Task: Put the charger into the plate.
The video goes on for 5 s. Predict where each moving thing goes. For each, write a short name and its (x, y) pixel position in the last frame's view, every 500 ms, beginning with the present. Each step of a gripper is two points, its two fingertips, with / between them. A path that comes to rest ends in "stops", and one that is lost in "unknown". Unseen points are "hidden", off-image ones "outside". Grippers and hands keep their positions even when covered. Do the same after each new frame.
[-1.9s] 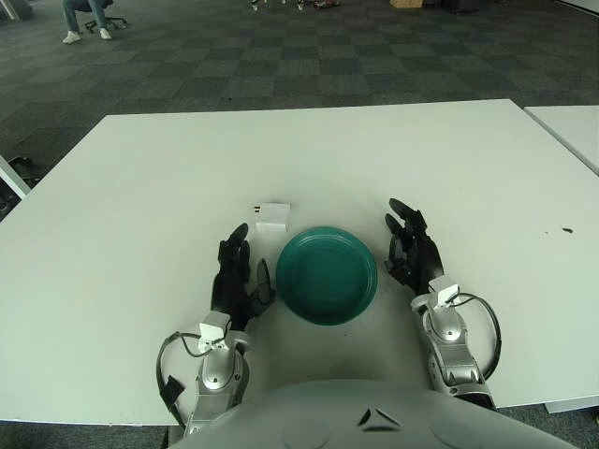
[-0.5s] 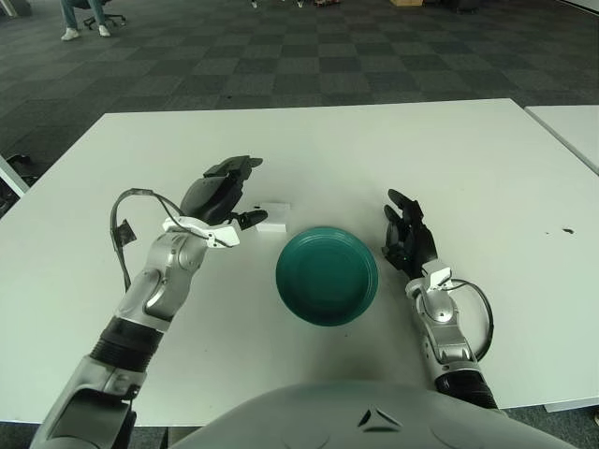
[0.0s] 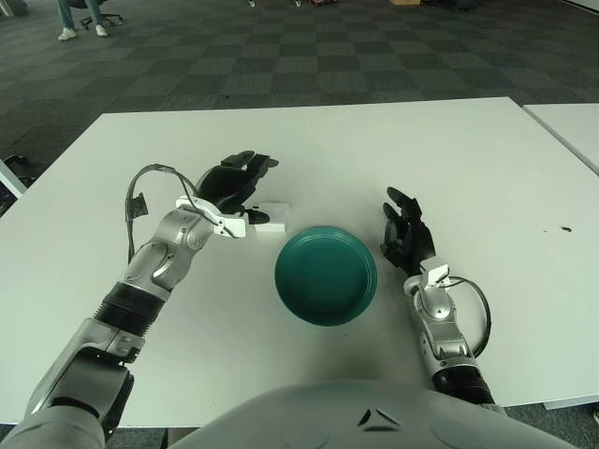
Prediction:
white charger: (272, 217) (272, 217) (272, 217) (272, 217) (272, 217) (272, 217) (270, 215) (267, 212) (261, 212) (256, 212) (252, 212)
left gripper: (269, 219)/(277, 163) (267, 233)/(285, 181) (271, 239)/(291, 189) (280, 238)/(295, 194) (289, 238)/(300, 198) (296, 235)/(301, 202) (297, 231)/(299, 202) (282, 221)/(296, 201) (272, 219)/(291, 202) (265, 218)/(286, 205) (262, 219)/(283, 206)

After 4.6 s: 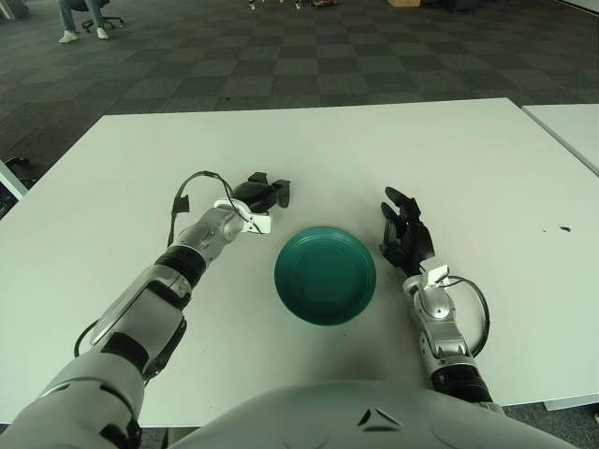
white charger: (255, 212) (252, 212) (249, 212) (243, 212) (240, 212) (236, 213) (232, 214) stops
left gripper: (264, 218)/(285, 206) (261, 219)/(283, 206) (258, 221)/(281, 207) (252, 222)/(275, 210) (249, 222)/(273, 210) (254, 217)/(275, 208) (258, 212)/(278, 206) (260, 208)/(279, 203) (262, 208)/(280, 198) (263, 213)/(276, 180) (248, 219)/(263, 163)

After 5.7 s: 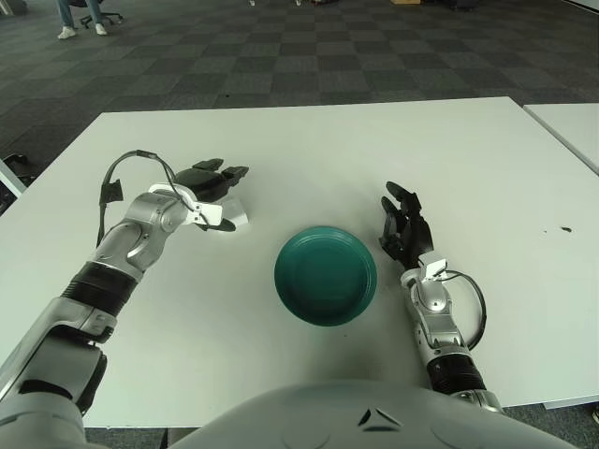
left gripper: (235, 228)/(247, 170) (235, 236)/(246, 180) (235, 244)/(245, 190) (238, 245)/(245, 193) (242, 242)/(247, 193) (246, 238)/(247, 193) (246, 234)/(246, 192) (247, 231)/(246, 194) (247, 230)/(246, 199) (245, 229)/(244, 202) (239, 228)/(244, 203)

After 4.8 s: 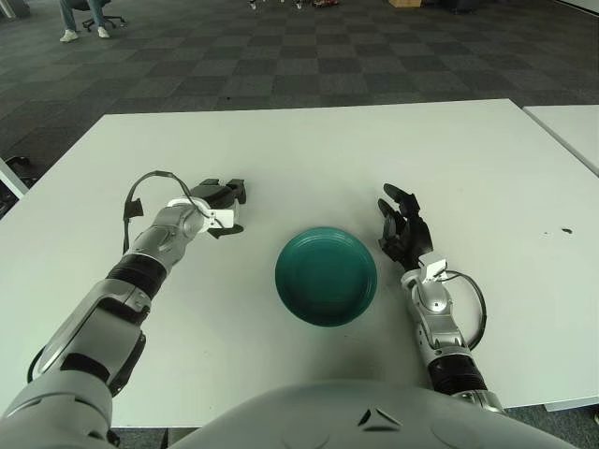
white charger: (224, 212) (222, 211) (219, 213) (221, 212) (225, 210) (236, 222) stops
left gripper: (242, 228)/(242, 203) (233, 227)/(245, 202) (227, 228)/(241, 210) (229, 227)/(246, 209) (232, 221)/(256, 200) (250, 201)/(273, 190) (265, 201)/(287, 191) (265, 210)/(288, 198) (255, 223)/(271, 202) (248, 226)/(257, 194) (241, 229)/(243, 186)

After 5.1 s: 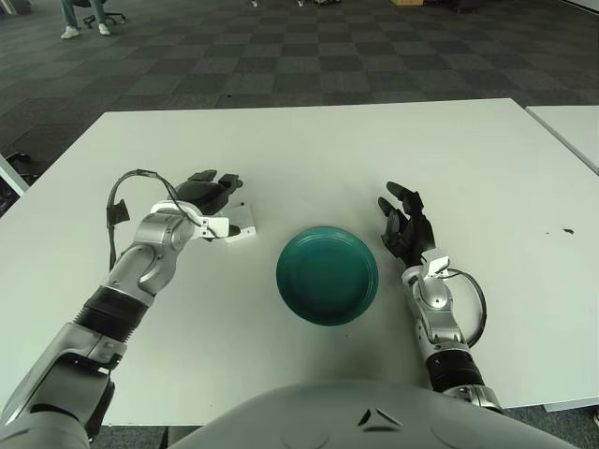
white charger: (237, 222) (237, 222) (237, 222) (237, 222) (238, 222) (238, 220) (238, 216) (239, 214) (242, 204) (252, 173) (276, 194)
left gripper: (240, 230)/(241, 184) (240, 234)/(240, 190) (241, 238)/(239, 195) (242, 239)/(240, 199) (244, 241)/(241, 203) (244, 239)/(244, 203) (244, 234)/(246, 199) (243, 233)/(248, 198) (245, 225)/(252, 187) (251, 201)/(263, 152) (276, 219)/(291, 173)

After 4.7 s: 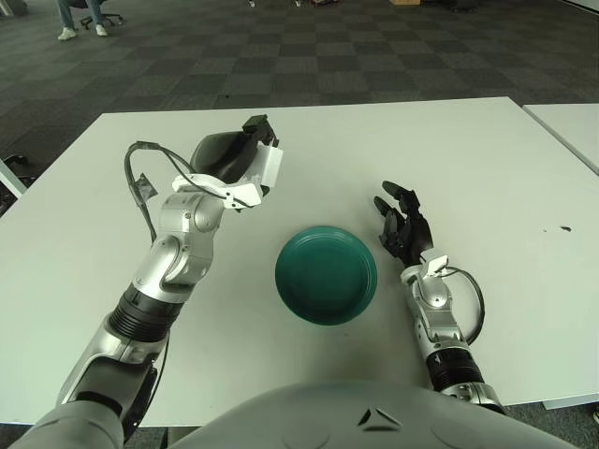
white charger: (262, 166) (285, 212) (293, 229) (303, 248) (318, 268) (327, 277) (330, 273) (334, 270) stops
left gripper: (267, 191)/(275, 143) (282, 238)/(302, 194) (286, 254)/(314, 213) (293, 272)/(326, 233) (308, 293)/(342, 252) (315, 300)/(349, 260) (323, 297)/(353, 249) (328, 298)/(357, 239) (295, 264)/(308, 222) (262, 230)/(259, 204) (244, 217)/(237, 199)

